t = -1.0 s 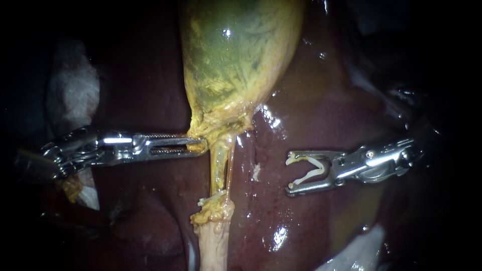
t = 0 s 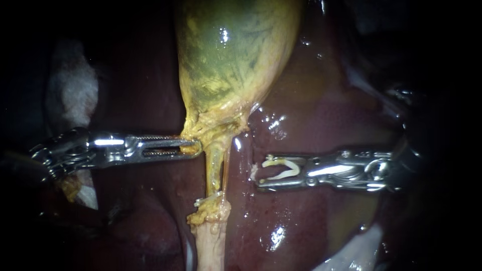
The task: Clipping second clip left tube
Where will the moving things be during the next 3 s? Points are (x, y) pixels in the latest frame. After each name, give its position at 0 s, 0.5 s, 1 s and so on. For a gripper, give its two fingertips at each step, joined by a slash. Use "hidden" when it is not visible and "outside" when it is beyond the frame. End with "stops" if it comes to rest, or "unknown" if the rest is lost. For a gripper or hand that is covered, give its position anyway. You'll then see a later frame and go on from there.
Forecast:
white surgical clip: (280, 169) (237, 180) (215, 193) (231, 184) (225, 181) (216, 186) (207, 189)
right gripper: (266, 158)/(258, 186) (222, 173)/(212, 197) (201, 186)/(192, 207) (218, 178)/(208, 199) (215, 175)/(203, 195) (204, 179)/(193, 199) (194, 181)/(184, 201)

